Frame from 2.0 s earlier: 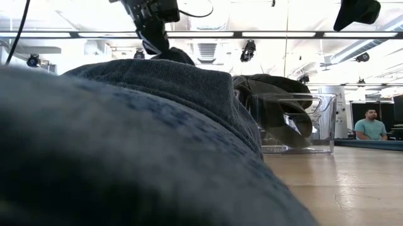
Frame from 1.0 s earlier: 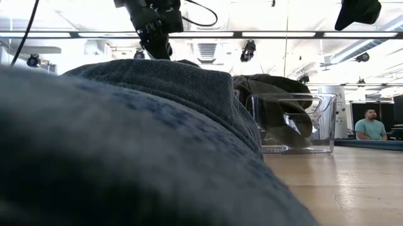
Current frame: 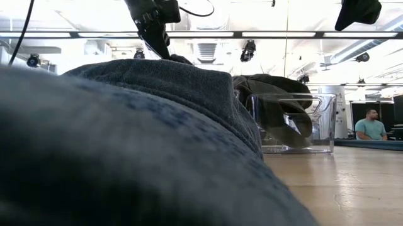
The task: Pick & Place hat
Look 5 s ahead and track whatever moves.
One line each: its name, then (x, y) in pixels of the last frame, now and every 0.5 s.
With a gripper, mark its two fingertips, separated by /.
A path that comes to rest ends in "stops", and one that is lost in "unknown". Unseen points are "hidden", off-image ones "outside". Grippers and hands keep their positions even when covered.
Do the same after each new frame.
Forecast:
blue denim cap: (142, 148) (142, 148) (142, 148) (142, 148) (142, 148) (142, 148) (141, 147) (139, 146) (135, 149) (133, 148) (186, 87)
dark gray cap: (176, 93) hidden hidden hidden hidden hidden hidden hidden hidden (178, 117) hidden
left gripper: (167, 62)/(171, 60) (172, 53)/(162, 50) (169, 34)/(165, 41) (161, 21)/(167, 41) (150, 20)/(160, 52) (133, 38)/(150, 68) (121, 59)/(144, 78) (117, 50)/(143, 78) (114, 54)/(140, 82) (98, 126)/(123, 122) outside
right gripper: (336, 29)/(340, 30) (336, 29)/(340, 30) (336, 29)/(340, 31) (336, 30)/(339, 31) (336, 30)/(340, 31) (338, 29)/(342, 30) (339, 25)/(343, 27) (334, 20)/(338, 21) (331, 17)/(335, 18) stops

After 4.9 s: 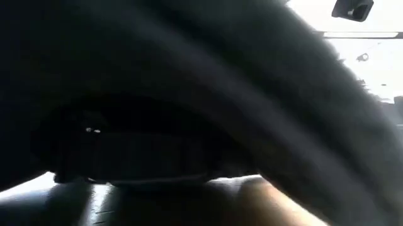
blue denim cap: (186, 94) (187, 60) (188, 26) (195, 4) (198, 36) (190, 78) (185, 99) (179, 109) (176, 112) stops
dark gray cap: hidden hidden (178, 117) (178, 117) (178, 117) (179, 118) (174, 121) (171, 123) stops
clear plastic bin: hidden hidden (190, 121) (190, 121) (190, 121) (190, 121) (178, 121) (174, 121) stops
left gripper: outside outside (179, 0)/(186, 3) (186, 0)/(191, 1) (188, 22)/(192, 20) (184, 61)/(189, 58) (191, 83)/(195, 80) (183, 99)/(188, 97) (179, 104)/(187, 100) (196, 44)/(200, 33) outside
right gripper: (332, 15)/(336, 16) (332, 15)/(336, 17) (332, 16)/(336, 17) (332, 16)/(336, 17) (332, 16)/(336, 17) (336, 20)/(340, 21) (337, 21)/(341, 23) (337, 20)/(341, 22) (336, 18)/(340, 19) (338, 16)/(341, 18) (343, 0)/(347, 0)

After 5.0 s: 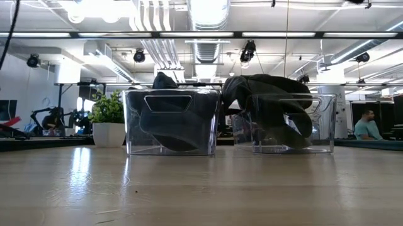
left gripper: outside outside (93, 7)/(90, 9) (99, 0)/(96, 1) (107, 31)/(106, 27) (116, 61)/(117, 54) (124, 92)/(128, 80) (127, 98)/(126, 93) (124, 93)/(121, 88) (124, 87)/(119, 78) (124, 87)/(119, 78)
right gripper: (343, 0)/(347, 0) outside outside outside outside outside (294, 38)/(297, 40) (292, 59)/(294, 61) (305, 59)/(307, 62) (312, 42)/(313, 45) (315, 31)/(316, 35)

